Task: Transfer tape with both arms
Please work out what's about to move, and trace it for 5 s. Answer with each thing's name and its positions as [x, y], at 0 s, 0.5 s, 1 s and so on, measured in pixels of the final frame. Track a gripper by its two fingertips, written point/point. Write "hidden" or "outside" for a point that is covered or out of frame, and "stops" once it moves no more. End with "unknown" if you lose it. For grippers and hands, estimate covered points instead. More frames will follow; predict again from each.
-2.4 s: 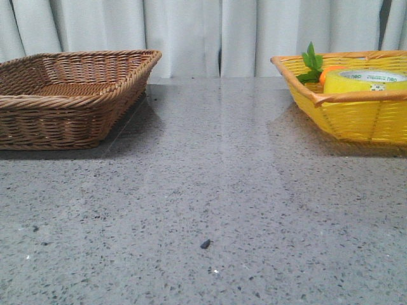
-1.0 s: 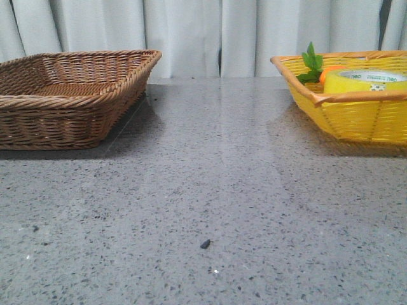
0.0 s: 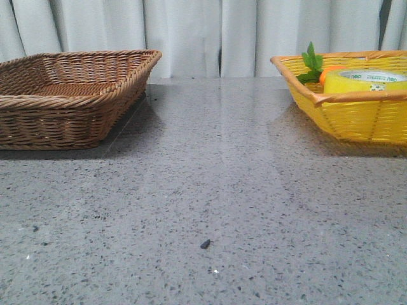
yellow tape roll: [367, 94] [367, 94] [367, 94] [367, 94] [367, 94] [367, 94] [367, 94] [367, 94] [365, 65] [310, 19] [231, 41]
right black gripper: outside outside outside outside outside outside outside outside [319, 54]/[350, 57] [319, 14]/[332, 17] outside

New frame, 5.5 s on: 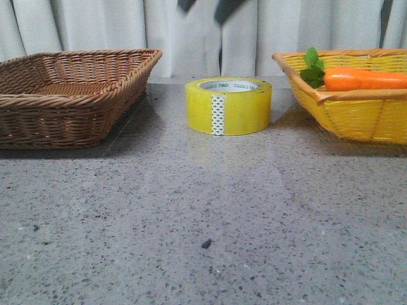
yellow tape roll: [228, 106] [228, 106] [228, 106] [228, 106] [232, 78] [238, 32] hidden hidden [44, 94] stops
left black gripper: outside outside [152, 30]/[190, 24] [190, 76]/[228, 71] [193, 71]/[221, 68] [198, 38]/[209, 34] outside outside outside outside outside

